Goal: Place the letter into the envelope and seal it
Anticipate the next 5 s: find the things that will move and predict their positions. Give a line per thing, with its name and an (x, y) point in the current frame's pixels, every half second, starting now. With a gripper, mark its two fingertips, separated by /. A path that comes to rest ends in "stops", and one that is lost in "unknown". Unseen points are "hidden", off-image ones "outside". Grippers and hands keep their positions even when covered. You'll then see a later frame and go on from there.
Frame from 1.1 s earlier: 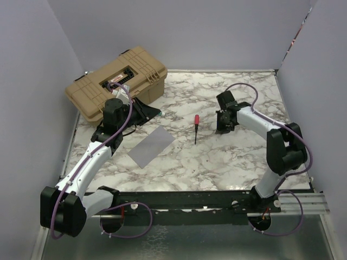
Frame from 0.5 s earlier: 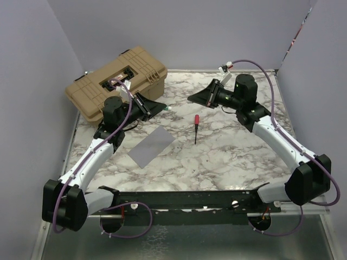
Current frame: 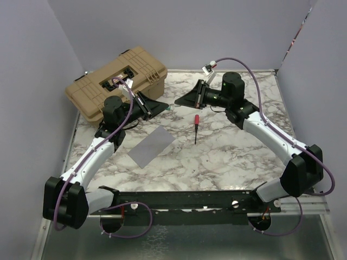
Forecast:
green and white glue stick: (166, 108) (166, 106) (166, 104) (165, 100) (165, 93) (166, 91) (166, 90) (166, 87) (170, 92) (174, 112) (172, 127)
robot's left gripper: (167, 106)/(168, 105) (167, 105)/(168, 104) (167, 104)/(168, 103) (166, 97)/(166, 96) (166, 90)/(166, 90) (167, 89)/(167, 89) (169, 89)/(169, 89) (169, 86)/(169, 86) (171, 91)/(172, 90) (153, 118)/(166, 114) (147, 129)/(162, 123)
robot's right gripper: (177, 102)/(177, 102) (175, 106)/(176, 106) (175, 105)/(175, 105) (173, 98)/(173, 98) (171, 91)/(171, 91) (171, 90)/(171, 91) (171, 90)/(171, 90) (170, 87)/(170, 87) (175, 91)/(175, 91) (179, 108)/(180, 108) (177, 124)/(178, 125)

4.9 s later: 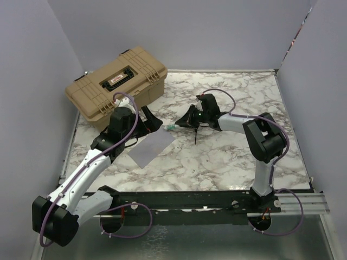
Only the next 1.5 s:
green and white glue stick: (172, 127) (171, 124) (172, 119) (172, 114)
robot's left gripper: (147, 127)/(162, 122) (146, 126)/(162, 121) (136, 117)/(154, 113) (96, 109)/(118, 100)
robot's right gripper: (177, 124)/(178, 124) (177, 124)/(182, 127) (189, 114)/(198, 117) (232, 100)/(246, 103)

